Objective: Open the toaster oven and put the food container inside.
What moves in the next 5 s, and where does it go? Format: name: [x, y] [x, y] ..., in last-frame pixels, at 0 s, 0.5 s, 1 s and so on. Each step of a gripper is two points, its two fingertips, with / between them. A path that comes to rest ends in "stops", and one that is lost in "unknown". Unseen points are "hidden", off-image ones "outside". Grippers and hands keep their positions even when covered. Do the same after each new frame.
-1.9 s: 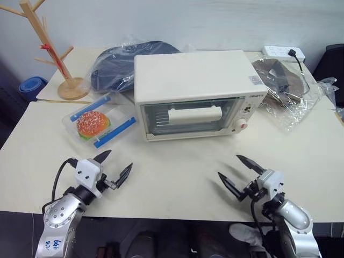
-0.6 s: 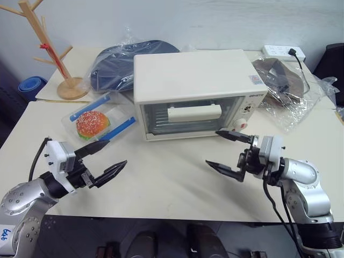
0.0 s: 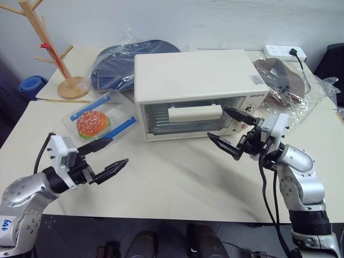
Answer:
glass toaster oven door: [190, 117] [191, 126] [191, 138] [191, 150] [191, 160] stops
clear food container with blue clips: [101, 122] [101, 122] [101, 122] [101, 122] [101, 122] [101, 122] [104, 120] [95, 123] [90, 127] [82, 141] [122, 159]
toy hamburger: [94, 125] [94, 125] [94, 125] [94, 125] [94, 125] [94, 125] [96, 124] [88, 127] [83, 131] [71, 143] [111, 157]
left gripper: [113, 139]/[128, 159] [111, 141]/[127, 161] [130, 147]/[140, 160] [148, 152]/[153, 159] [158, 156]/[160, 159] [45, 162]/[70, 168] [41, 137]/[42, 140] [70, 132]/[71, 135] [67, 134]/[67, 137] [50, 141]/[49, 144] [93, 146]/[90, 151]
right gripper: [224, 109]/[207, 133] [219, 130]/[204, 155] [235, 142]/[220, 167] [251, 154]/[235, 180] [259, 159]/[245, 185] [232, 131]/[219, 161] [218, 134]/[209, 166] [220, 142]/[211, 173] [222, 142]/[210, 171] [223, 143]/[211, 171] [228, 145]/[217, 172]

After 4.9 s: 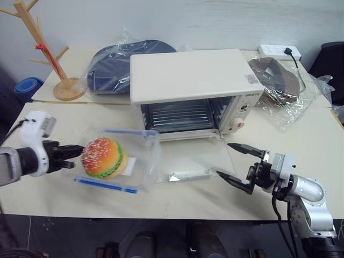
glass toaster oven door: [189, 160] [196, 160] [195, 159] [192, 159] [192, 159] [192, 159] [192, 159] [193, 159] stops
clear food container with blue clips: [114, 159] [152, 159] [172, 169] [174, 171] [174, 169] [174, 169] [174, 170] [183, 164] [194, 154] [205, 145] [196, 130]
toy hamburger: [104, 158] [140, 155] [158, 159] [159, 161] [159, 160] [159, 160] [160, 160] [168, 156] [179, 149] [190, 142] [181, 132]
left gripper: [84, 147]/[82, 152] [125, 142]/[123, 146] [151, 137]/[150, 141] [155, 131]/[155, 135] [147, 144]/[147, 147] [138, 169]/[138, 172] [135, 191]/[135, 193] [156, 186]/[156, 188] [166, 176]/[166, 178] [176, 165]/[176, 167] [179, 155]/[180, 157]
right gripper: [227, 144]/[216, 171] [233, 149]/[220, 175] [238, 154]/[224, 178] [246, 148]/[229, 172] [242, 159]/[229, 178] [229, 187]/[223, 197] [219, 212]/[219, 215] [223, 207]/[223, 210] [226, 191]/[226, 194] [230, 175]/[230, 178] [220, 155]/[220, 157]

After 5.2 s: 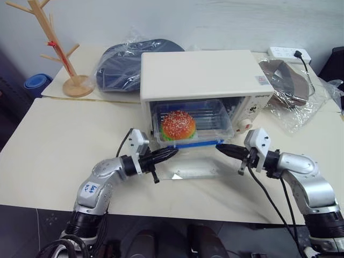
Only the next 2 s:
glass toaster oven door: [196, 159] [196, 159] [193, 151] [189, 143] [188, 117]
clear food container with blue clips: [192, 123] [189, 111] [187, 112] [185, 113] [184, 113]
toy hamburger: [178, 127] [176, 112] [174, 112] [172, 113] [170, 113]
left gripper: [178, 149]/[178, 150] [175, 132]/[176, 134] [151, 132]/[154, 143] [126, 132]/[132, 152] [105, 130]/[116, 151]
right gripper: [216, 145]/[216, 147] [204, 129]/[204, 131] [212, 132]/[212, 134] [220, 135]/[220, 137] [228, 118]/[227, 120]

